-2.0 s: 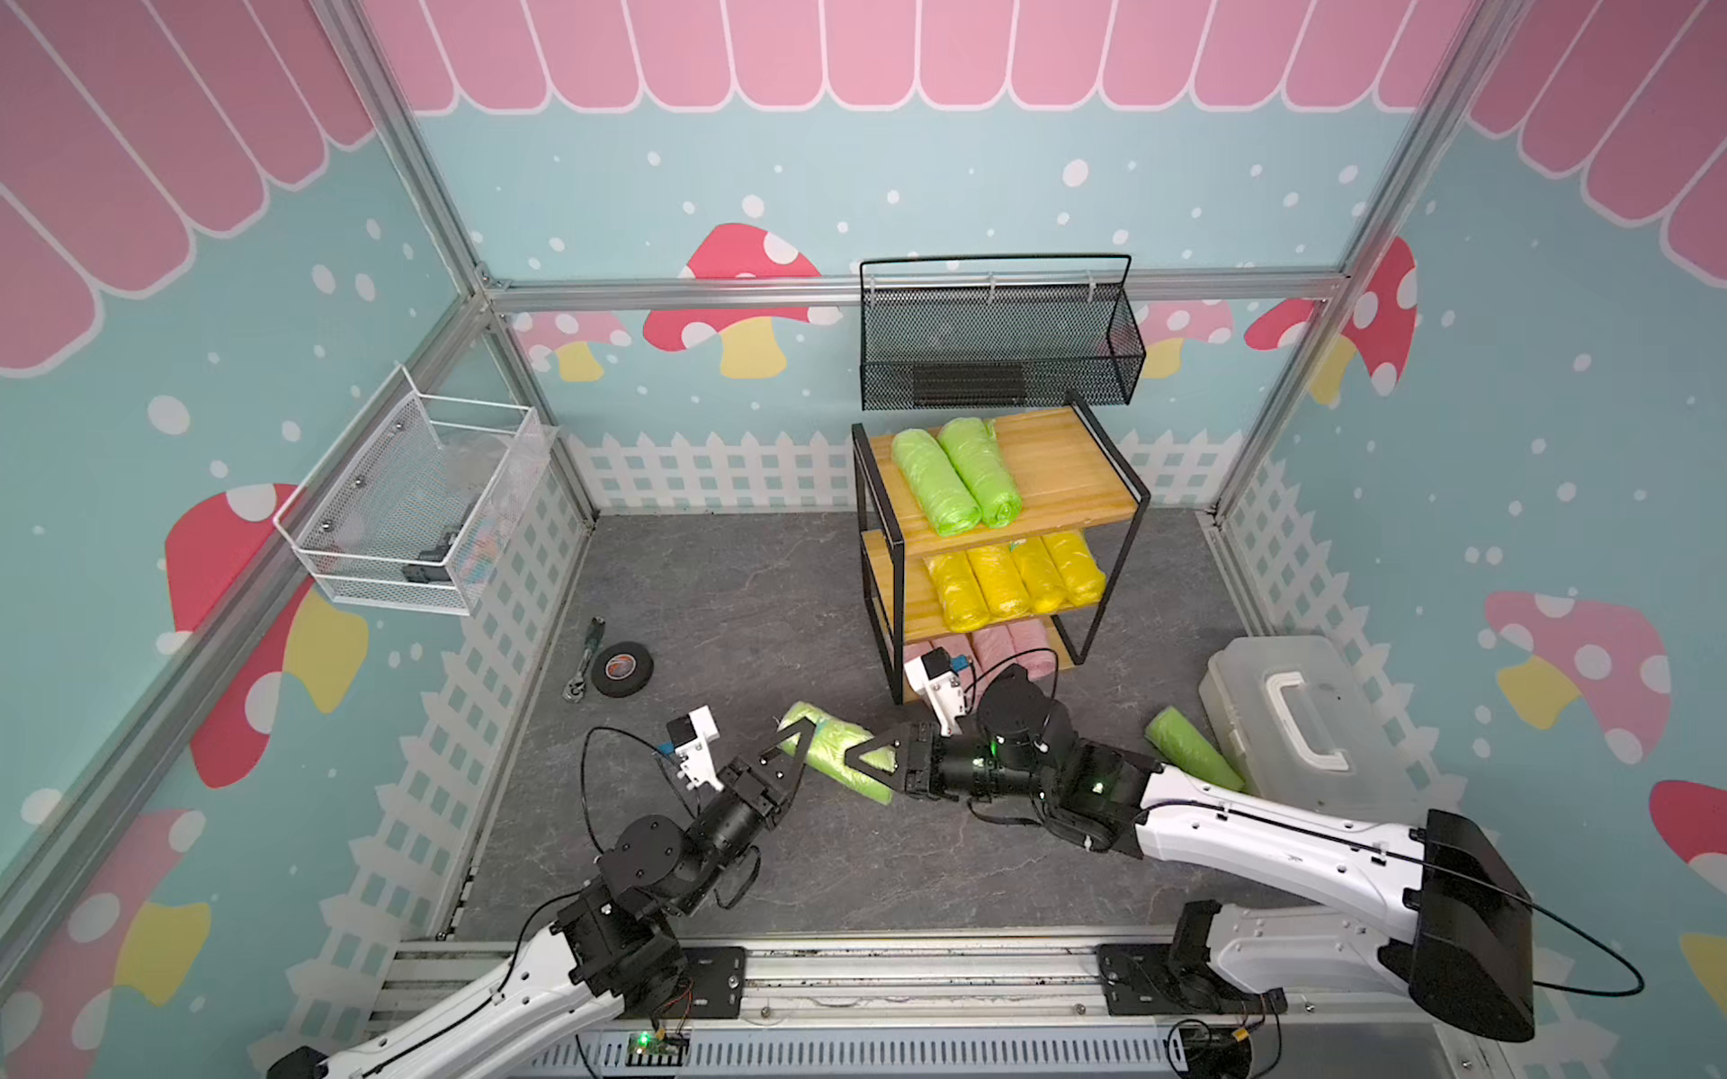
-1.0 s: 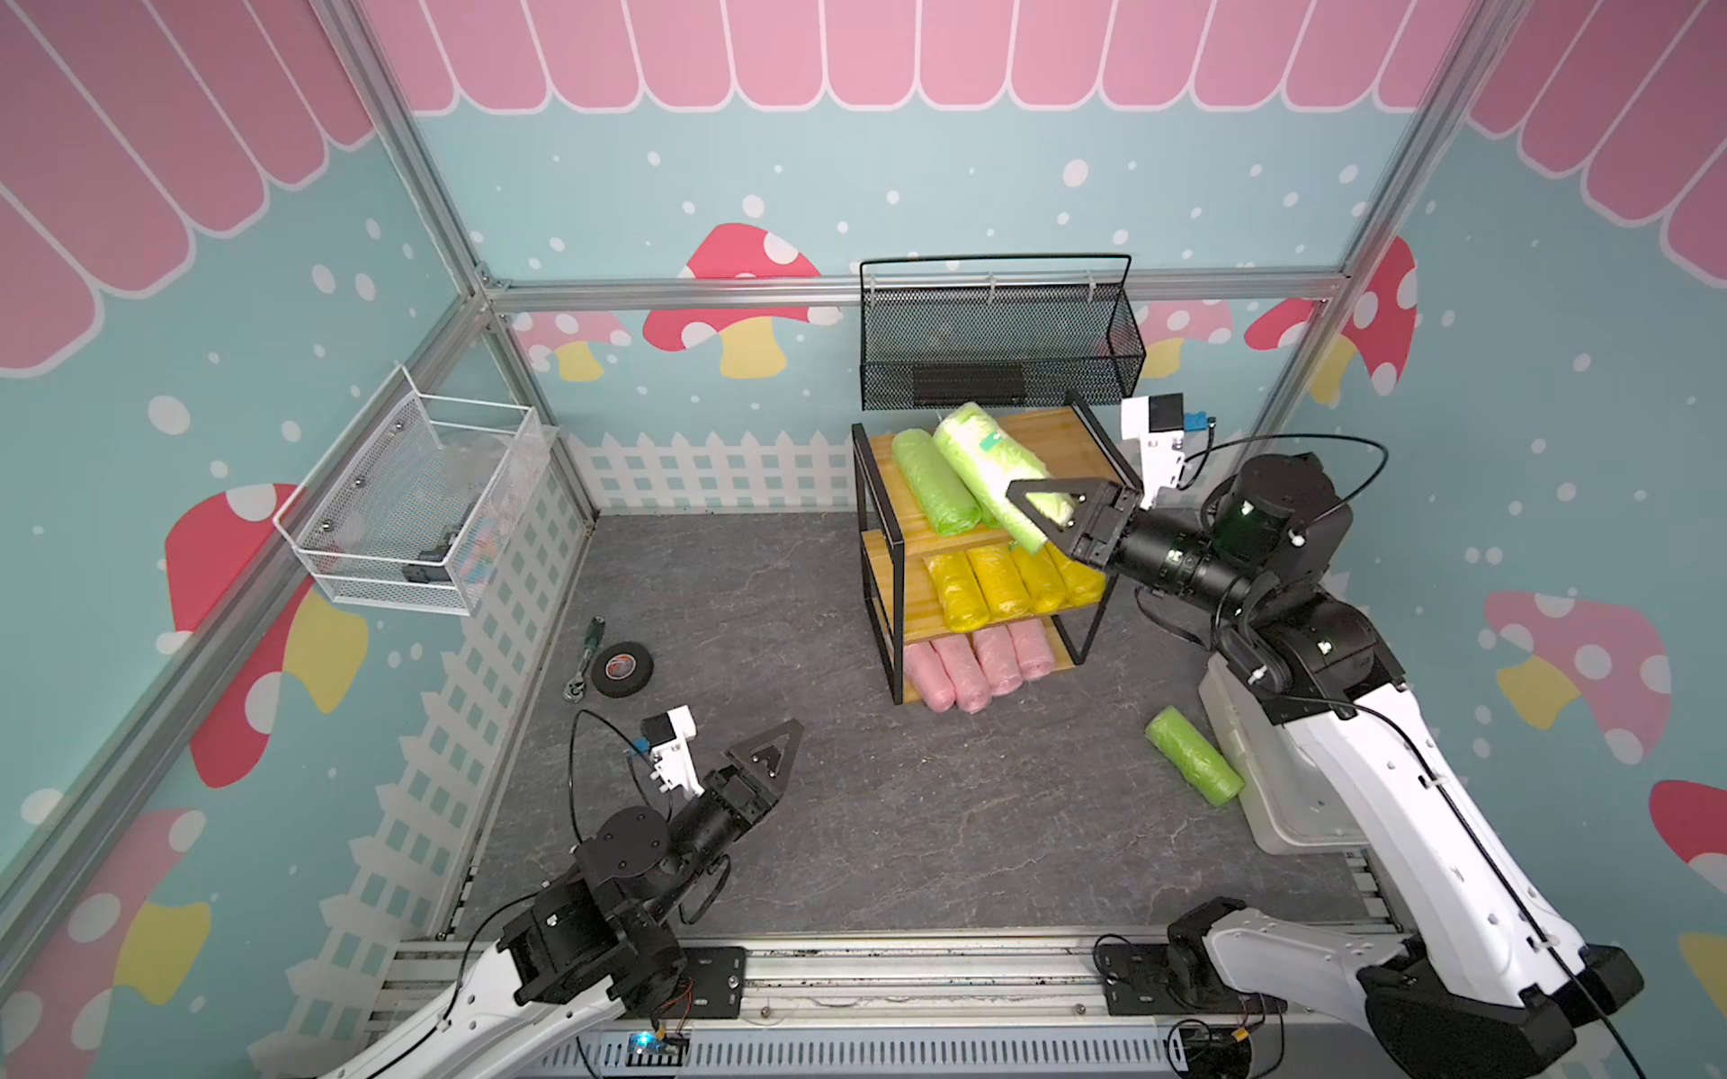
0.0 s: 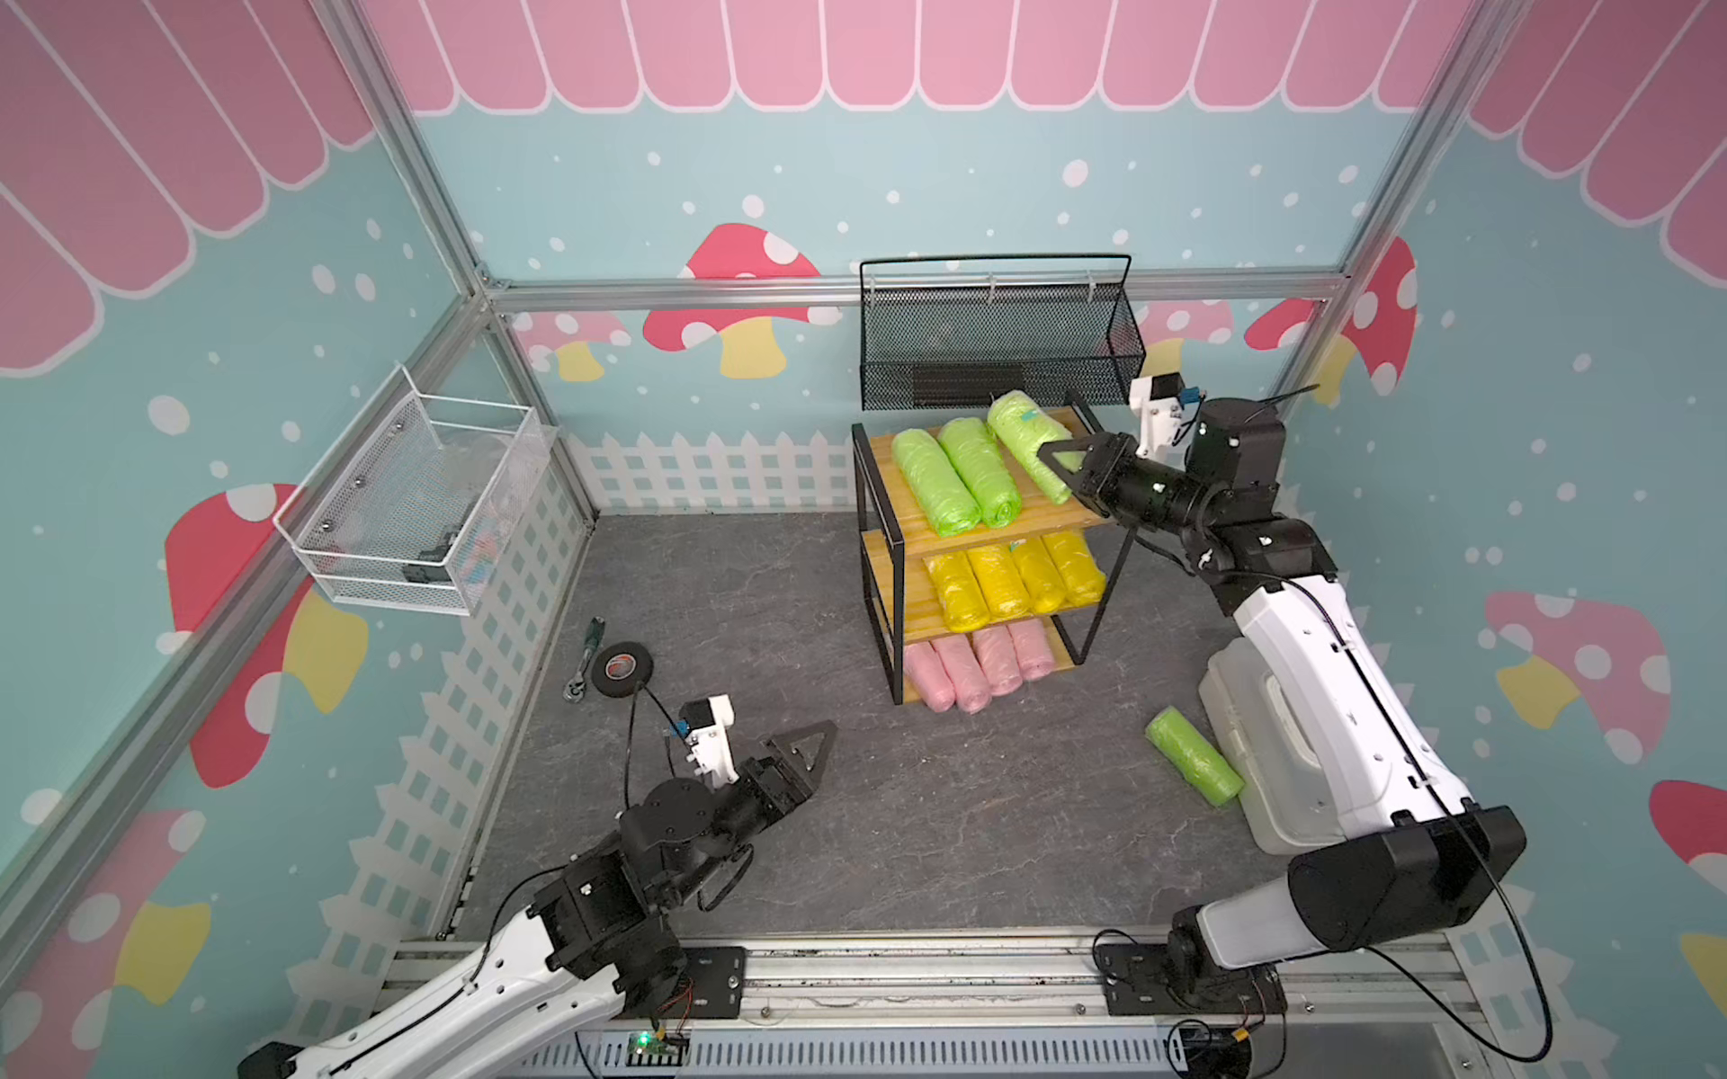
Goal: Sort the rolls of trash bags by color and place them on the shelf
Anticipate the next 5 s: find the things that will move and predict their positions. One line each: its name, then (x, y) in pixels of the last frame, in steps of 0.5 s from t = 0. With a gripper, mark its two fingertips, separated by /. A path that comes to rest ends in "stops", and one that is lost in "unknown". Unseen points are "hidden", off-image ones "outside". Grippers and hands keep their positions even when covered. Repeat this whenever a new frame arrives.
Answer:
robot's right gripper: (1044, 450)/(1052, 459) (1029, 447)/(1053, 467) (1066, 497)/(1108, 500) (1102, 653)/(1163, 654) (1121, 740)/(1189, 730) (1133, 720)/(1197, 707) (1137, 730)/(1197, 721) (1133, 743)/(1187, 736) (1116, 733)/(1173, 740) (1147, 698)/(1206, 735) (1158, 726)/(1187, 788)

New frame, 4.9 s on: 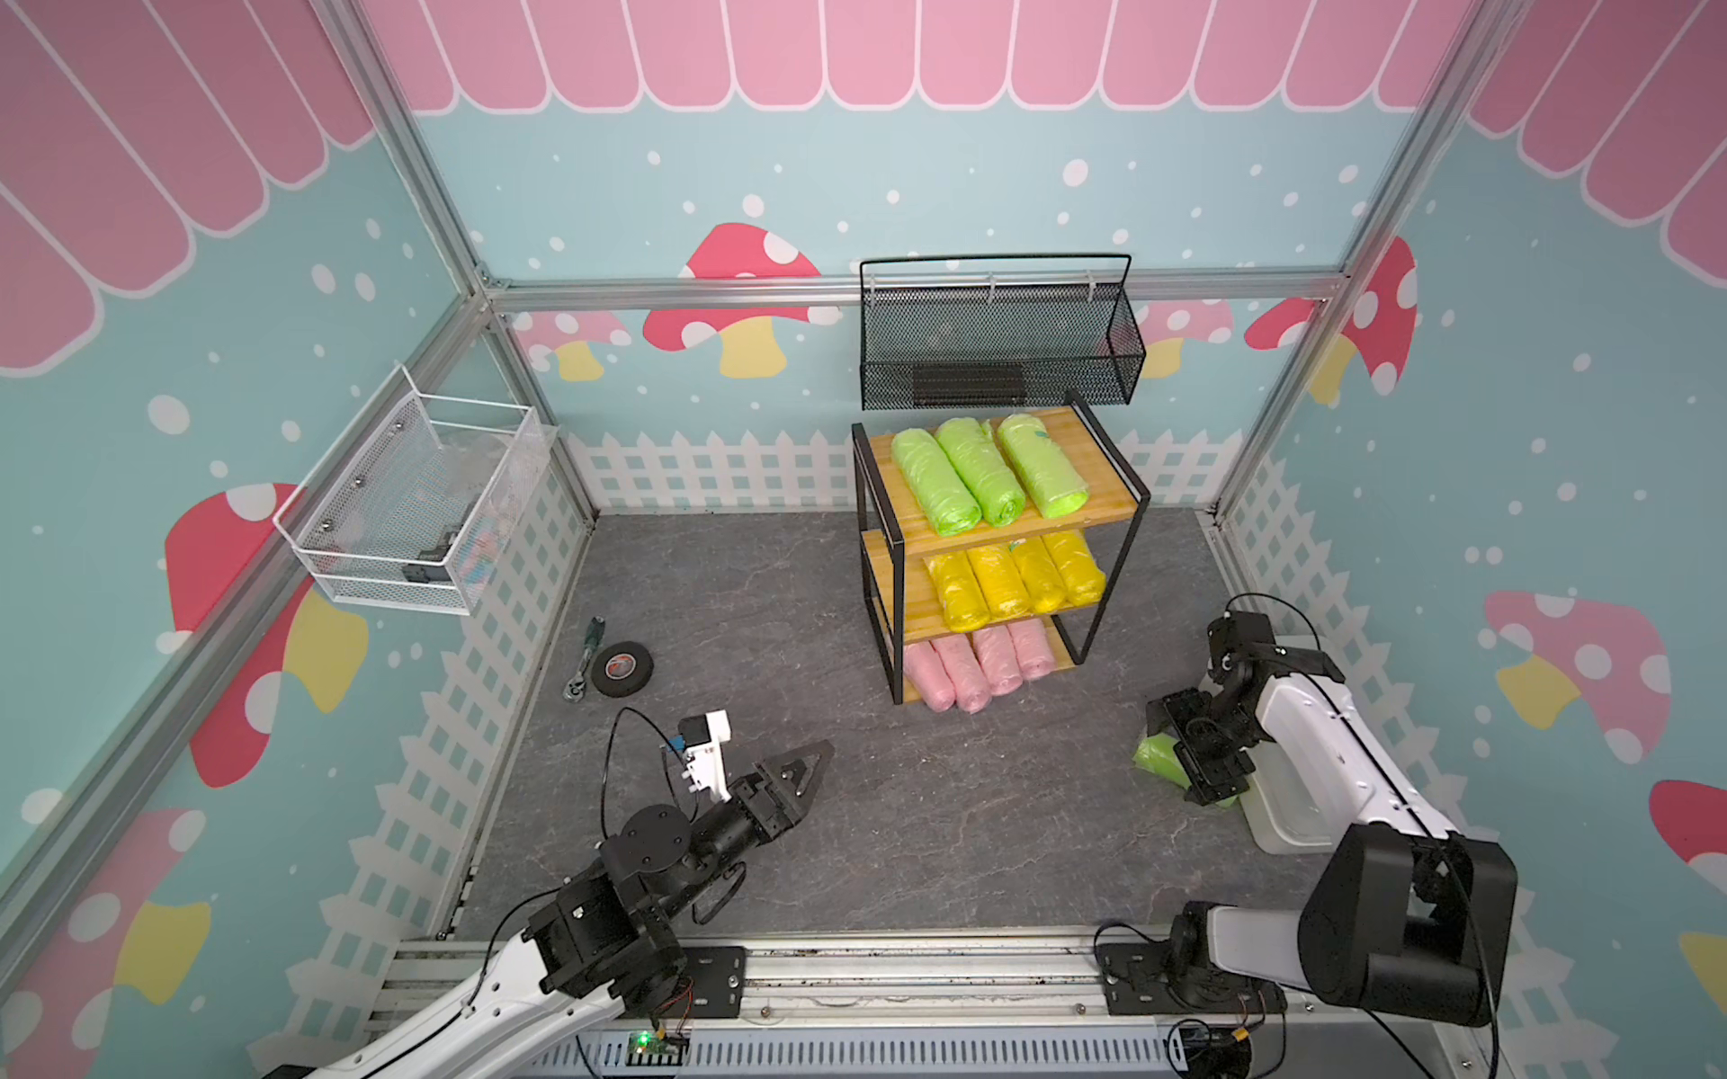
green trash bag roll: (1187, 769) (1187, 764) (1187, 760) (1183, 755) (1176, 749) (1169, 744) (1146, 704) (1085, 668) (990, 707) (933, 742) (913, 743)
robot's left gripper: (804, 764)/(830, 749) (804, 767)/(831, 755) (808, 771)/(841, 757) (819, 771)/(856, 757) (819, 770)/(855, 757) (819, 770)/(852, 756) (823, 769)/(858, 755) (856, 728)/(886, 733) (881, 695)/(896, 722) (893, 685)/(905, 712) (899, 692)/(904, 704)
robot's right gripper: (1154, 735)/(1186, 796) (1172, 738)/(1185, 801) (1179, 736)/(1186, 792) (1167, 730)/(1178, 779) (1154, 739)/(1164, 764) (1151, 742)/(1162, 763) (1137, 712)/(1151, 728) (1081, 669)/(1089, 670) (999, 762)/(1000, 754) (946, 789)/(948, 779) (930, 783)/(935, 774)

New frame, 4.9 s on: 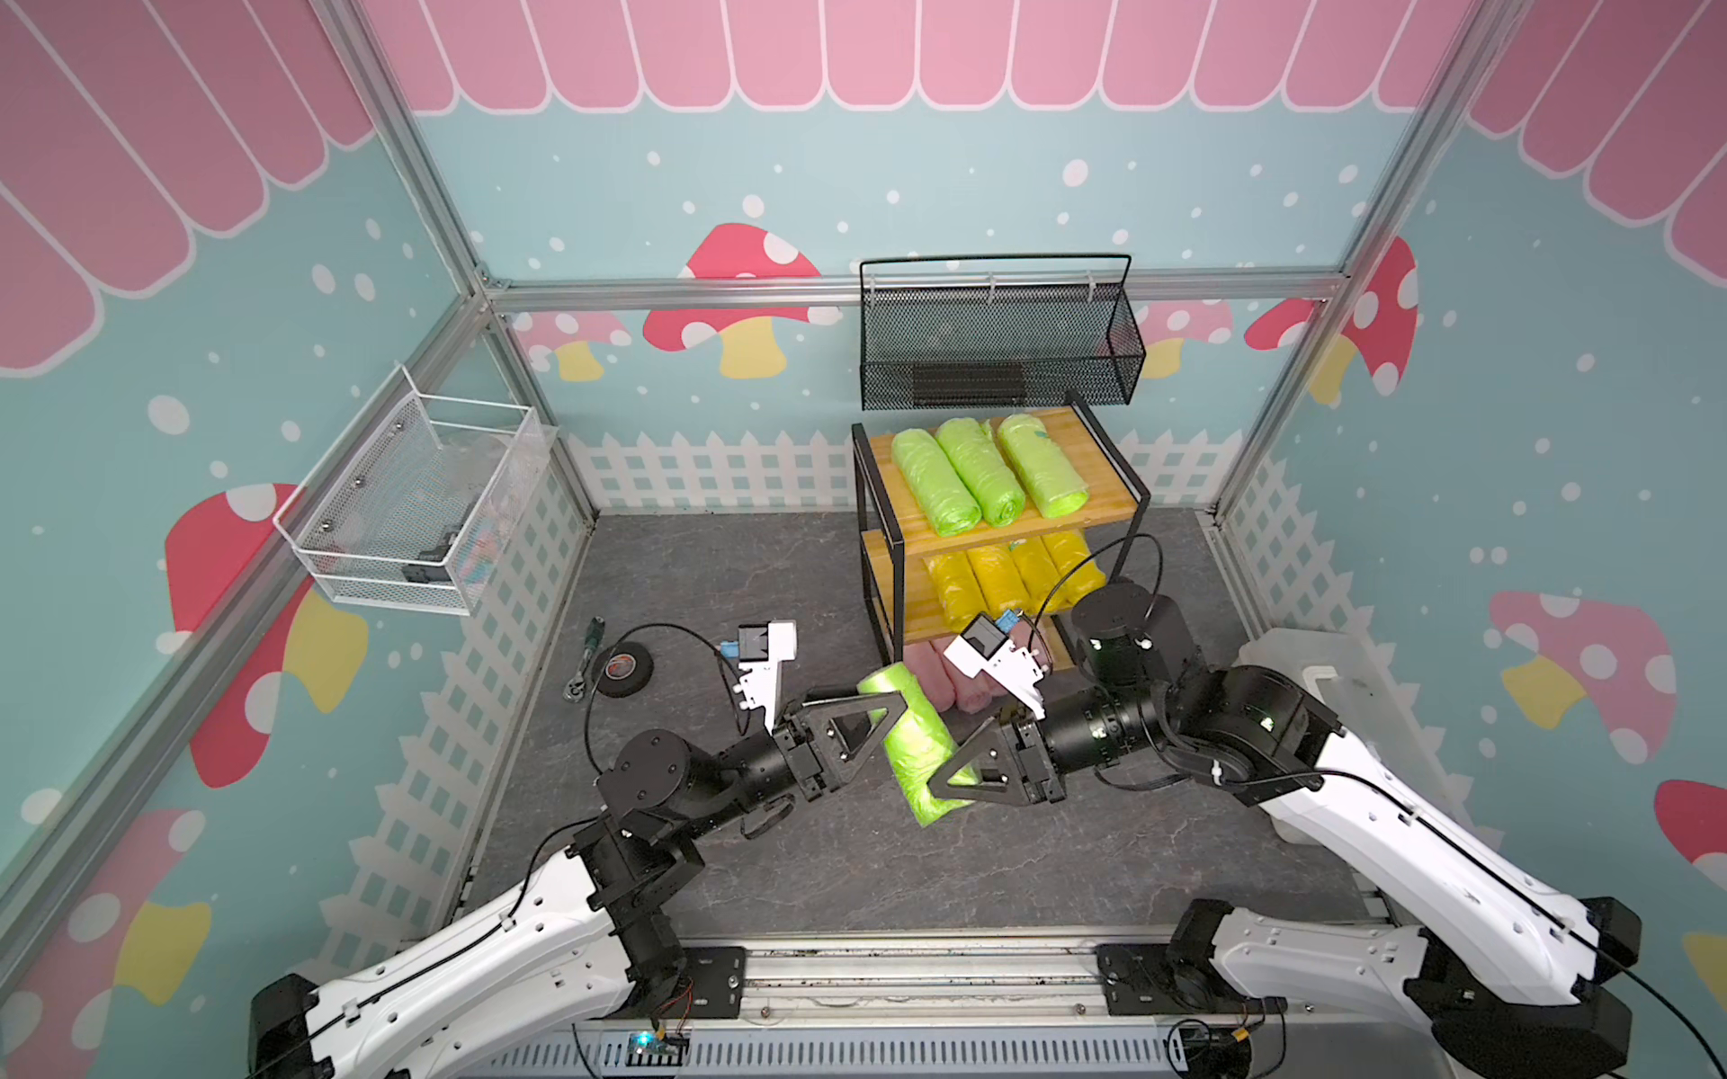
green trash bag roll: (917, 742) (894, 749) (863, 755) (847, 745) (845, 743) (841, 740) (839, 742) (929, 597) (1044, 448) (1096, 428) (1093, 445)
robot's left gripper: (899, 690)/(903, 705) (894, 695)/(896, 700) (840, 723)/(842, 719) (822, 716)/(822, 710) (824, 716)/(824, 709) (821, 714)/(821, 708) (815, 714)/(815, 701) (746, 715)/(754, 693) (763, 735)/(800, 709) (771, 734)/(814, 711) (788, 741)/(836, 718)
robot's right gripper: (933, 785)/(937, 775) (924, 779)/(931, 770) (919, 756)/(946, 735) (888, 741)/(919, 737) (857, 761)/(891, 758) (852, 760)/(871, 758) (848, 761)/(850, 761) (901, 651)/(907, 650) (1077, 420)/(1086, 423) (1107, 450)/(1118, 455) (1097, 461)/(1108, 465)

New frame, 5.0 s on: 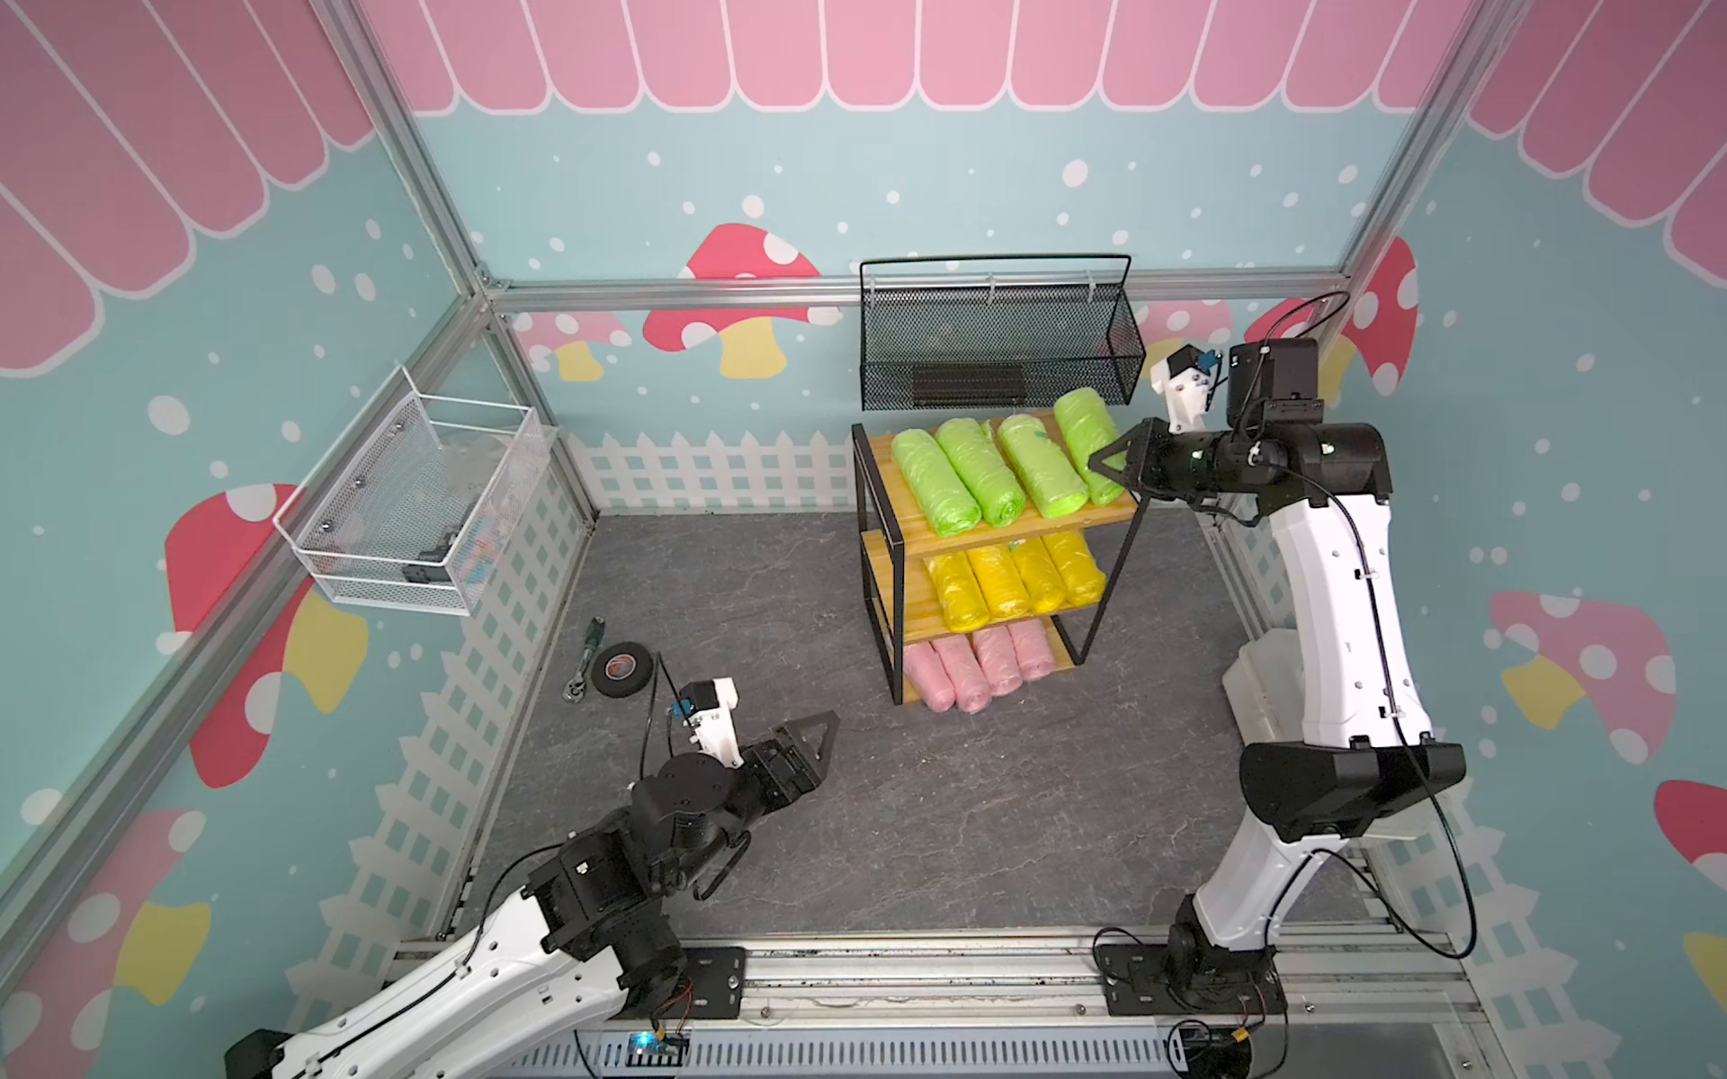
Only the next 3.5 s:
robot's left gripper: (788, 741)/(836, 718) (797, 735)/(848, 714) (743, 681)/(814, 675) (622, 666)/(695, 636) (612, 656)/(684, 626) (618, 646)/(691, 621) (640, 661)/(707, 643) (646, 649)/(714, 635)
robot's right gripper: (1097, 461)/(1108, 465) (1096, 445)/(1139, 455) (1144, 486)/(1200, 484) (1143, 632)/(1224, 627) (1119, 680)/(1189, 681) (1097, 659)/(1163, 651) stops

